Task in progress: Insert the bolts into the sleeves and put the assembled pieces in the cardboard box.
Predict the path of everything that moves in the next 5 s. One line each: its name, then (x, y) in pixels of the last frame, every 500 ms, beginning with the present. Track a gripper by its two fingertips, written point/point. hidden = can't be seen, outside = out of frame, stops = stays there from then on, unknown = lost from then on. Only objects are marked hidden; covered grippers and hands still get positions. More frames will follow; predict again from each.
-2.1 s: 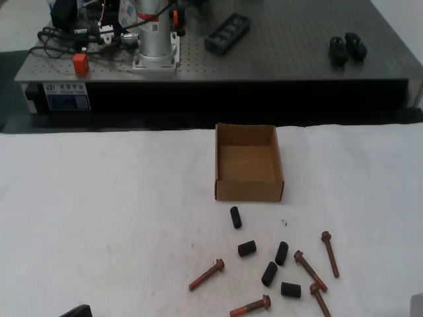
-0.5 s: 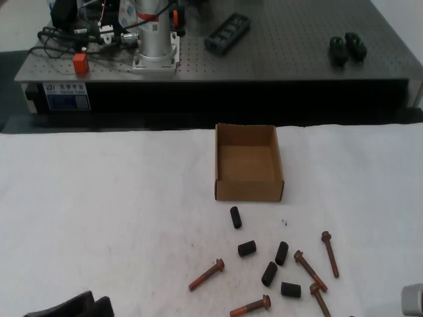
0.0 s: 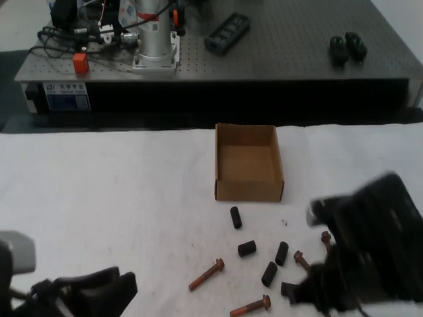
rusty bolt: (330, 253) (330, 253) (330, 252) (330, 252) (347, 230) (358, 217) (361, 207) (354, 184) (318, 110) (284, 73) (270, 86)
black sleeve: (269, 274) (269, 274) (269, 274) (269, 274) (269, 274) (269, 274) (270, 272) (274, 261) (271, 184) (268, 150) (265, 135)
left gripper: (116, 273)/(133, 283) (144, 249)/(159, 259) (171, 225)/(185, 236) (198, 201)/(211, 213) (244, 230)/(258, 232) (262, 253)/(278, 257) (264, 268)/(278, 280) (269, 263)/(279, 269) (271, 190)/(277, 197) (270, 157)/(275, 165) (268, 142)/(273, 150)
right gripper: (292, 297)/(299, 289) (303, 282)/(310, 275) (313, 266)/(322, 261) (324, 251)/(333, 247) (341, 225)/(350, 222) (351, 211)/(360, 207) (354, 200)/(363, 197) (347, 175)/(355, 170) (313, 103)/(320, 96) (279, 63)/(286, 56) (265, 77)/(271, 70)

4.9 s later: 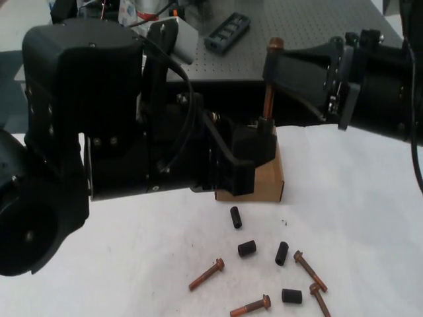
rusty bolt: (271, 80) (264, 106) (245, 113) (256, 137) (262, 149) (267, 161) (270, 167) hidden hidden hidden hidden
rusty bolt: (309, 270) (309, 270) (309, 270) (309, 270) (309, 270) (309, 270) (312, 264) (349, 269) (385, 279) (398, 281) (394, 251)
black sleeve: (265, 133) (261, 133) (245, 104) (257, 131) (262, 144) (267, 156) (269, 162) hidden hidden hidden hidden
black sleeve: (282, 254) (282, 254) (282, 254) (282, 254) (282, 254) (282, 254) (282, 254) (282, 254) (282, 254) (282, 254) (283, 235)
left gripper: (268, 140)/(273, 148) (264, 141)/(269, 148) (246, 110)/(253, 116) (250, 134)/(260, 137) (250, 144)/(266, 147) (251, 154)/(272, 157) (235, 121)/(254, 124) (242, 177)/(258, 176) (267, 245)/(283, 247) (277, 257)/(289, 263) (279, 239)/(288, 245)
right gripper: (266, 71)/(272, 63) (276, 102)/(282, 94) (327, 141)/(337, 136) (338, 238)/(362, 248) (324, 254)/(343, 257) (309, 269)/(324, 266) (307, 266)/(318, 261) (342, 264)/(351, 260) (376, 271)/(385, 266) (387, 273)/(396, 267) (383, 243)/(391, 236)

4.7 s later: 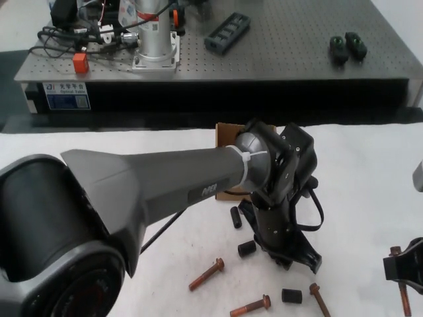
rusty bolt: (401, 281) (389, 232) (367, 159) (319, 106) (299, 125) (277, 149) (267, 146) (263, 139) (259, 149) (261, 154) (258, 169)
rusty bolt: (321, 302) (321, 302) (321, 302) (321, 302) (321, 302) (321, 302) (321, 302) (321, 302) (321, 302) hidden (328, 267)
black sleeve: (282, 254) (284, 223) (286, 198) (286, 188) (287, 182) (275, 157) (268, 140) (263, 133) (260, 144) (262, 150) (261, 166)
left gripper: (278, 260)/(288, 265) (280, 225)/(288, 231) (284, 198)/(289, 205) (287, 195)/(292, 203) (288, 189)/(294, 197) (278, 161)/(284, 169) (266, 143)/(274, 148) (257, 137)/(266, 139) (254, 148)/(263, 150) (252, 147)/(265, 148) (245, 132)/(263, 128)
right gripper: (389, 272)/(398, 266) (379, 224)/(386, 217) (360, 151)/(367, 143) (314, 96)/(321, 88) (294, 114)/(302, 106) (291, 129)/(297, 118) (313, 219)/(323, 209) (332, 307)/(347, 301) (317, 315)/(333, 310) (318, 306)/(331, 301) (321, 274)/(331, 269)

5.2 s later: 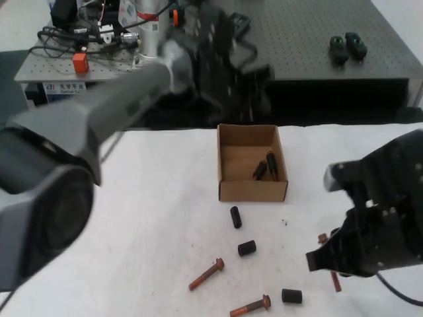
rusty bolt: (330, 262) (357, 244) (395, 259) (404, 264) (412, 269) (409, 246) (387, 144) (331, 88) (327, 89) (328, 87) (329, 83)
black sleeve: (291, 296) (291, 296) (291, 296) hidden hidden hidden hidden (306, 152) (306, 149) (312, 147) (313, 145)
left gripper: (242, 114)/(266, 108) (226, 115)/(246, 119) (263, 263)/(280, 271) (280, 279)/(290, 292) (293, 292)/(297, 308) (293, 269)/(297, 280) (298, 171)/(304, 179) (309, 157)/(315, 165) (309, 154)/(314, 163) (314, 152)/(320, 160) (316, 149)/(322, 158)
right gripper: (324, 263)/(333, 258) (349, 242)/(358, 236) (385, 254)/(393, 248) (394, 258)/(402, 253) (401, 262)/(409, 256) (399, 239)/(407, 233) (380, 140)/(387, 132) (327, 84)/(334, 75) (322, 79)/(329, 71) (323, 75)/(331, 67) (325, 70)/(333, 61)

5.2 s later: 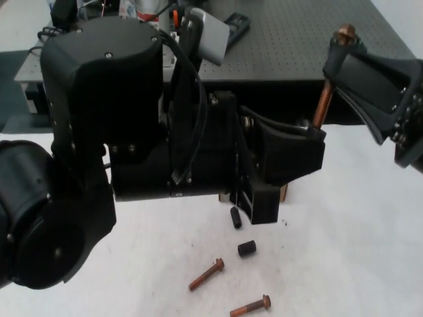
rusty bolt: (330, 81) (323, 104) (276, 79) (256, 111) (259, 143) (254, 152) (247, 156) (242, 160) stops
black sleeve: (313, 145) (309, 147) (273, 85) (257, 105) (260, 139) (256, 148) (250, 153) (245, 157) hidden (245, 157) (245, 157)
black sleeve: (236, 217) (236, 217) (236, 217) (236, 217) (236, 217) (236, 217) (236, 217) (236, 217) (236, 217) (277, 211) hidden
left gripper: (315, 148)/(321, 157) (312, 149)/(318, 158) (274, 89)/(282, 96) (252, 107)/(261, 110) (253, 143)/(265, 146) (228, 143)/(244, 146) (189, 133)/(207, 135) (153, 134)/(171, 133) (144, 159)/(163, 155) (173, 210)/(190, 212) (193, 248)/(208, 256)
right gripper: (326, 67)/(334, 59) (316, 100)/(324, 91) (345, 150)/(352, 139) (356, 236)/(360, 225) (348, 261)/(351, 250) (316, 253)/(322, 243) (268, 234)/(278, 226) (228, 220)/(244, 214) (231, 225)/(243, 220) (274, 218)/(283, 215) (312, 222)/(321, 218)

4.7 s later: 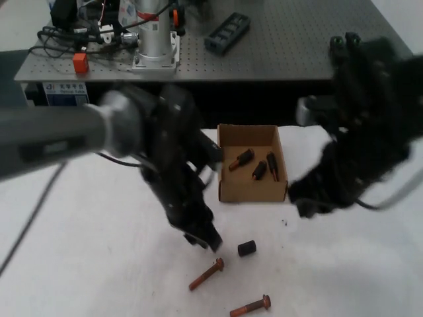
rusty bolt: (208, 274) (208, 274) (208, 274) (210, 269) (235, 170) (253, 107) (257, 109) (265, 136) (284, 105) (260, 137) (249, 159)
black sleeve: (305, 207) hidden hidden (341, 237) (295, 244) (261, 218) (257, 167) (265, 136) (284, 97) (260, 131) (249, 155)
left gripper: (191, 240)/(206, 246) (195, 253)/(209, 262) (199, 266)/(212, 277) (204, 266)/(214, 276) (233, 161)/(240, 169) (253, 94)/(259, 102) (258, 96)/(263, 104) (264, 93)/(276, 101) (248, 103)/(263, 111) (226, 166)/(239, 176) (219, 189)/(232, 199)
right gripper: (301, 213)/(311, 210) (320, 228)/(329, 223) (338, 242)/(346, 237) (340, 249)/(348, 243) (290, 257)/(295, 249) (255, 231)/(260, 223) (250, 181)/(255, 173) (254, 148)/(260, 141) (275, 105)/(284, 100) (255, 137)/(264, 134) (261, 124)/(277, 122)

